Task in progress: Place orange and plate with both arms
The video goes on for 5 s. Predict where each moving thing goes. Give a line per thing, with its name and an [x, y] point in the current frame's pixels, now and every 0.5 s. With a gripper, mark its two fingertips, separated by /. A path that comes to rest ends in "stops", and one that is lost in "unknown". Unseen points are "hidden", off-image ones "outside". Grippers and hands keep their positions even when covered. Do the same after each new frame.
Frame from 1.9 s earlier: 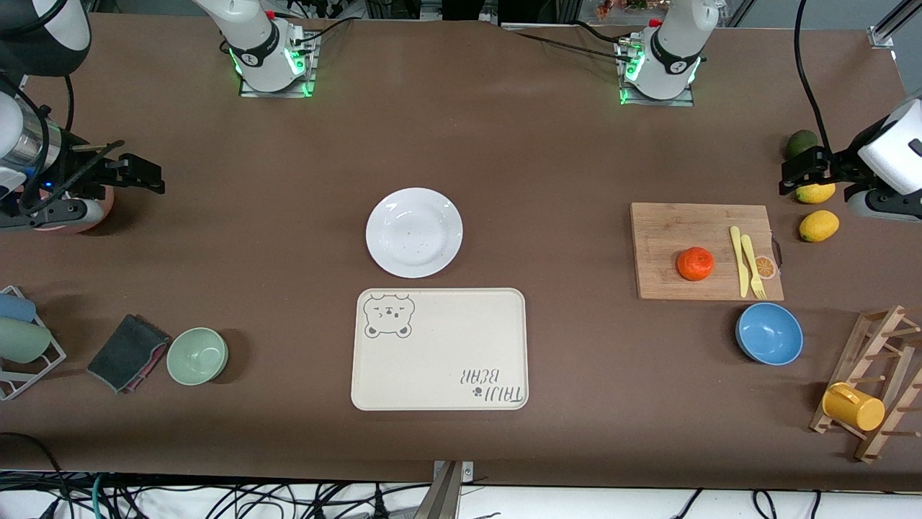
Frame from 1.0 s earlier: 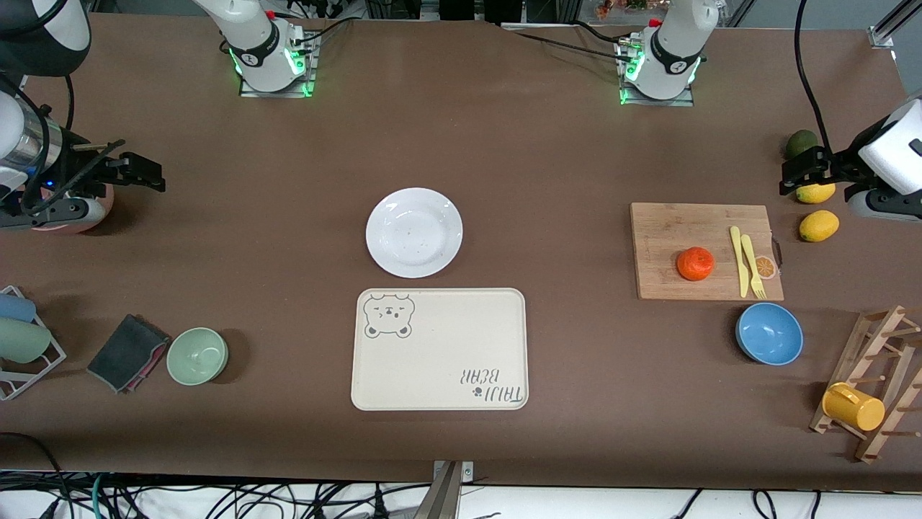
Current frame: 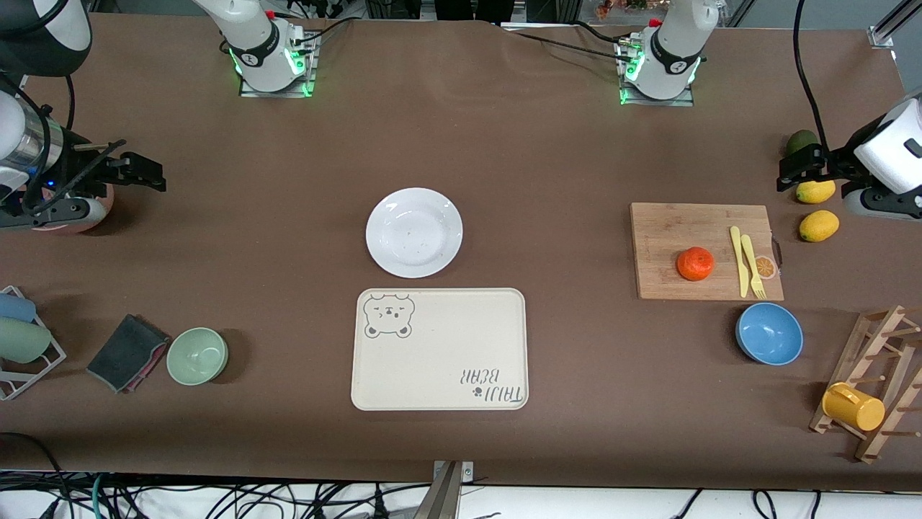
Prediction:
robot's left gripper: [781, 185]/[841, 191] [781, 184]/[841, 191] [781, 184]/[841, 191] [773, 197]/[830, 203] [725, 252]/[767, 253] [696, 267]/[735, 269] [679, 262]/[717, 265] [675, 260]/[711, 263] [666, 260]/[695, 263] [544, 240]/[574, 239] [431, 224]/[458, 219]

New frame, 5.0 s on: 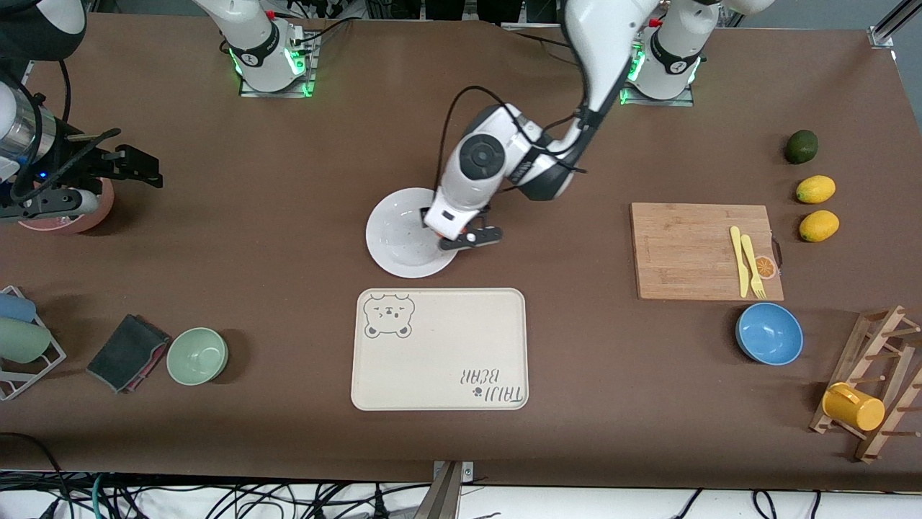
robot's left gripper: [434, 224]/[462, 219] [400, 222]/[427, 217] [402, 235]/[438, 227] [529, 280]/[567, 259] [695, 274]/[736, 270] [762, 277]/[811, 278] [763, 217]/[817, 223] [778, 163]/[837, 170] [775, 178]/[832, 185] stops
robot's right gripper: [103, 188]/[158, 182] [102, 189]/[156, 182] [102, 189]/[156, 183] [99, 190]/[154, 184] [97, 191]/[152, 185] [124, 192]/[178, 184] [140, 187]/[193, 178] [252, 205]/[287, 193] [301, 227]/[325, 215] [342, 234]/[362, 224] [358, 235]/[378, 227]

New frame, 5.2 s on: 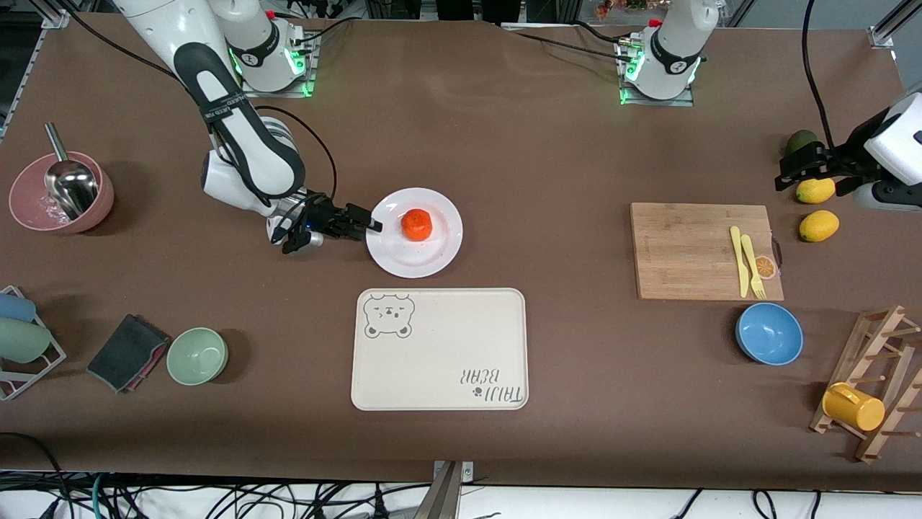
orange: [416, 225] [416, 225] [416, 225] [417, 225] [418, 225] [419, 237] [424, 263] [426, 295] [428, 335] [437, 351] [442, 356]
white plate: [413, 232] [413, 232] [413, 232] [414, 232] [415, 233] [417, 244] [418, 271] [419, 302] [420, 342] [429, 357] [432, 362]
robot's right gripper: [362, 235]/[381, 228] [368, 236]/[383, 229] [374, 235]/[383, 231] [377, 234]/[382, 232] [380, 234]/[382, 233] [381, 237]/[383, 236] [381, 257]/[382, 257] [381, 290]/[383, 290] [383, 331]/[384, 332] [393, 343]/[394, 344] [391, 349]/[394, 351]

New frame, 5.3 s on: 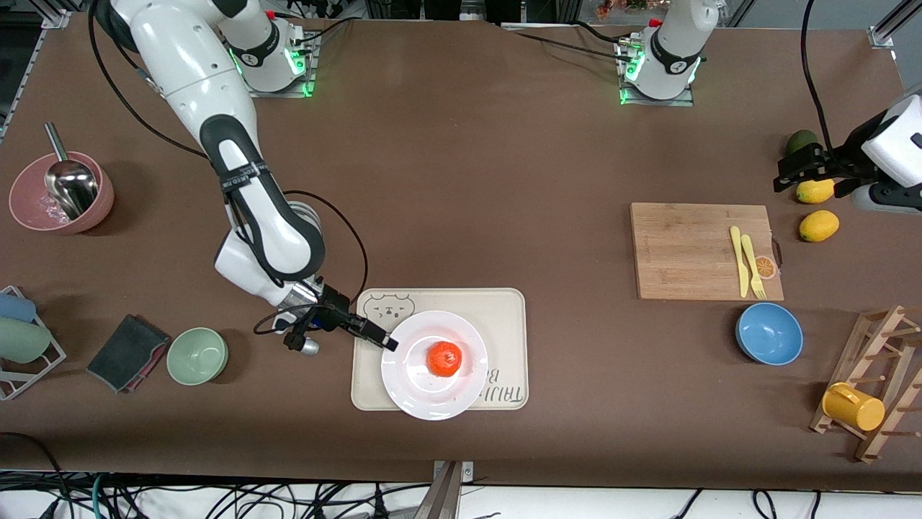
robot's right gripper: [385, 343]/[395, 346] [354, 304]/[374, 305] [289, 259]/[313, 252] [154, 213]/[196, 200] [70, 176]/[127, 165] [68, 181]/[127, 171] [74, 185]/[132, 175] [64, 183]/[122, 174] [71, 185]/[128, 175] [63, 184]/[121, 175] [49, 183]/[111, 173]

